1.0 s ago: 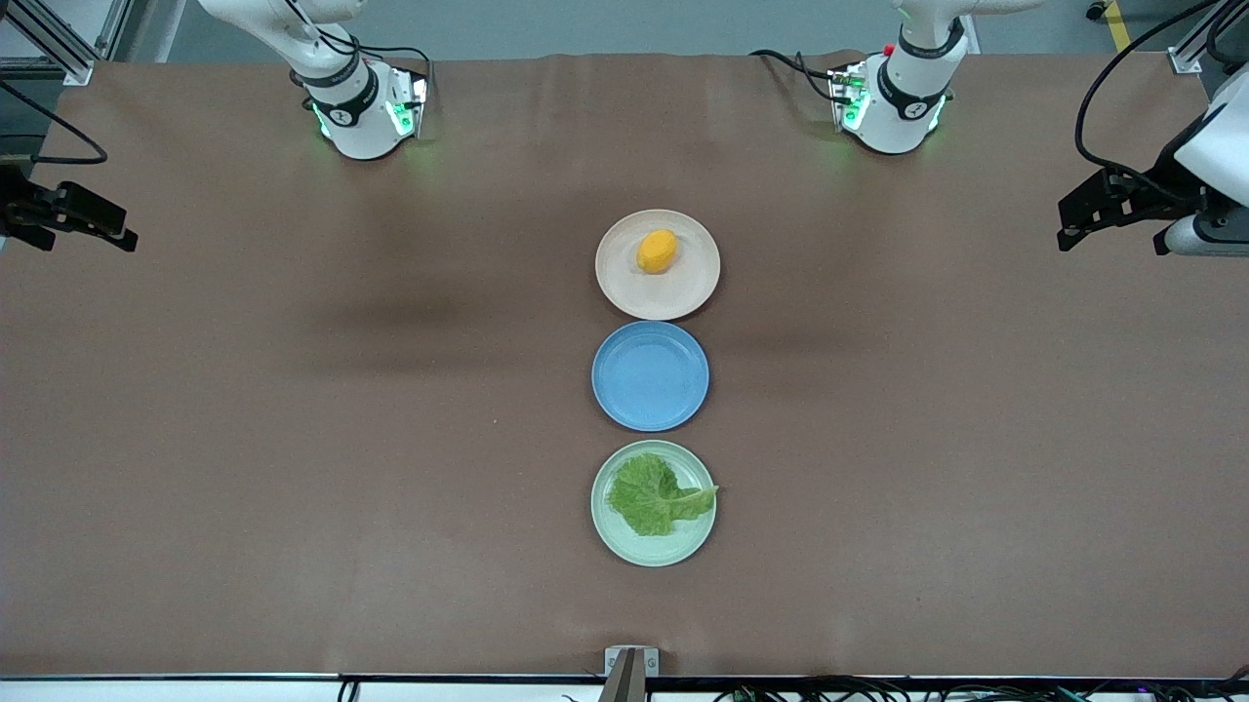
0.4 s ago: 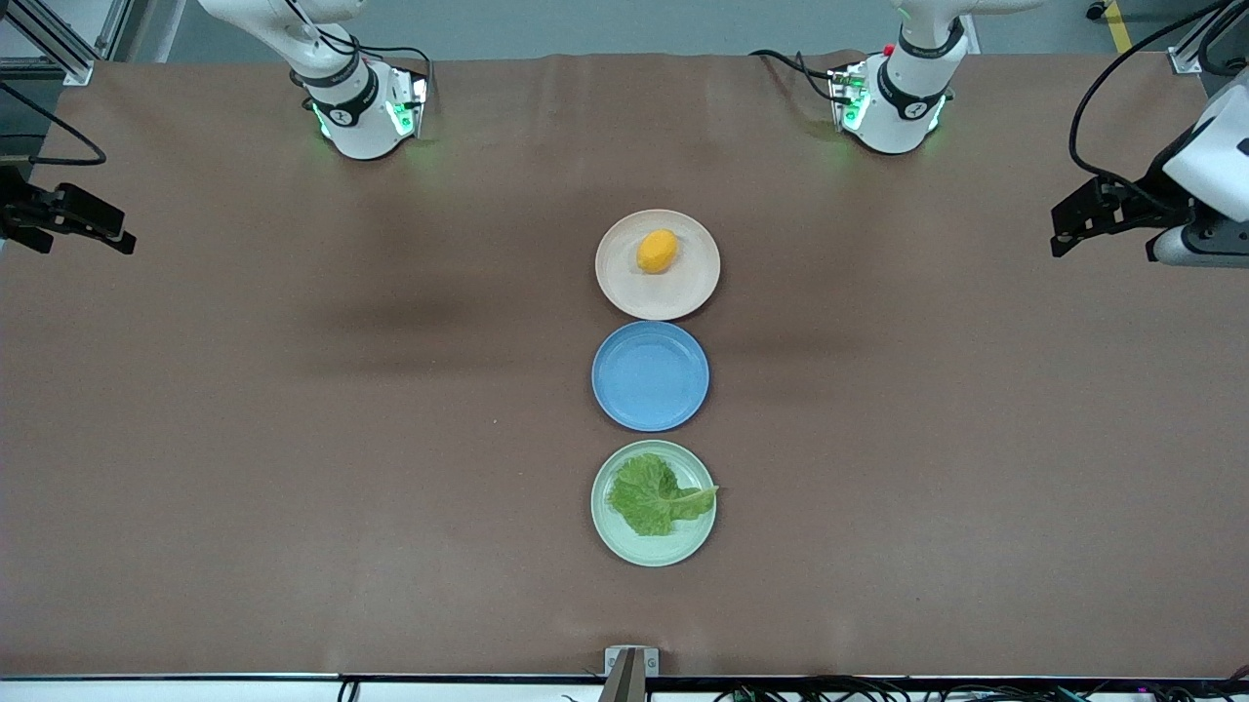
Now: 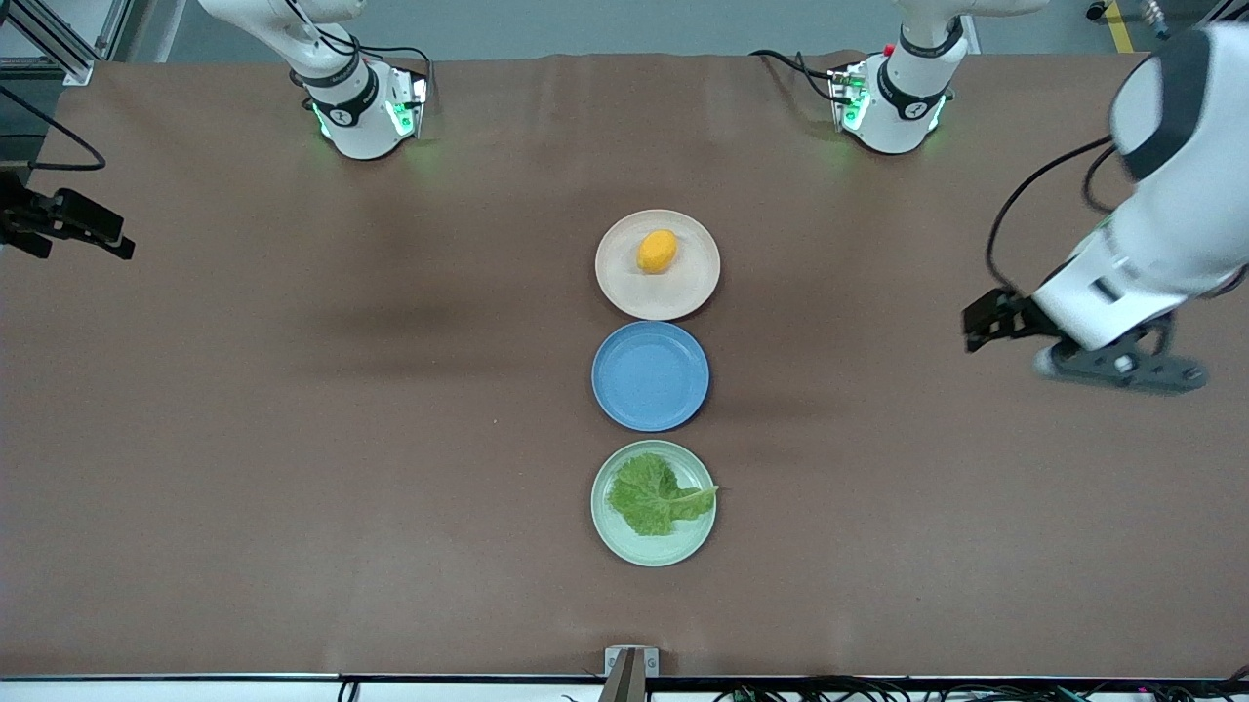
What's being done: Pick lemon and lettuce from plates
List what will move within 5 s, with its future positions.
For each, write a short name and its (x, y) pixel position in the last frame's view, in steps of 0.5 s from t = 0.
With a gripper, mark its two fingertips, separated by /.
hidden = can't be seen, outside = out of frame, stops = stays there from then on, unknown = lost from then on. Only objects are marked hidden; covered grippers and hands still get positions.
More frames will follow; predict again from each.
yellow lemon: (658, 250) (658, 250) (658, 250) (657, 251) (656, 252) (661, 255) (617, 279) (484, 341) (352, 404) (310, 416) (335, 405)
green lettuce leaf: (658, 495) (658, 495) (658, 495) (658, 495) (657, 496) (649, 498) (677, 490) (771, 464) (865, 438) (931, 423) (927, 420)
robot's left gripper: (970, 347)/(1049, 358) (817, 447)/(885, 470) (693, 490)/(749, 518) (664, 488)/(707, 517) (662, 485)/(694, 508) (663, 491)/(678, 504) (679, 517)/(682, 520) (779, 509)/(783, 512) (905, 431)/(909, 433) (971, 412)/(975, 414) (943, 401)/(957, 405)
robot's right gripper: (52, 253)/(129, 253) (117, 308)/(186, 309) (348, 279)/(406, 297) (563, 234)/(609, 257) (626, 229)/(663, 257) (641, 243)/(675, 270) (646, 258)/(670, 275) (529, 327)/(560, 341) (339, 404)/(372, 411) (300, 416)/(332, 418) (323, 407)/(354, 407)

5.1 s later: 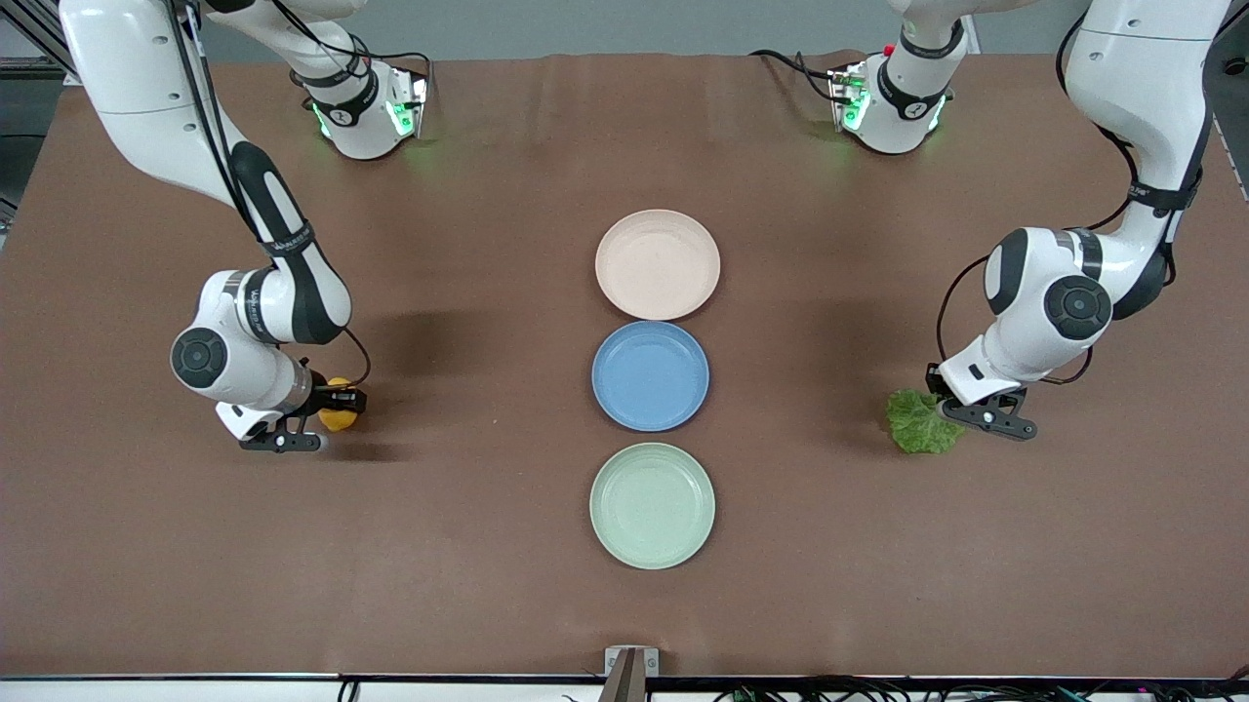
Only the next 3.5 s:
robot's left gripper: (941, 400)/(957, 405) (965, 387)/(1024, 399) (1024, 308)/(1103, 317) (1068, 249)/(1157, 259) (1043, 195)/(1130, 202) (1048, 188)/(1133, 191) (1050, 193)/(1136, 196) (1055, 196)/(1140, 199)
robot's right gripper: (325, 406)/(356, 406) (326, 406)/(370, 406) (247, 419)/(306, 418) (146, 392)/(212, 389) (109, 379)/(181, 377) (108, 345)/(180, 341) (121, 297)/(193, 292) (89, 265)/(165, 260)

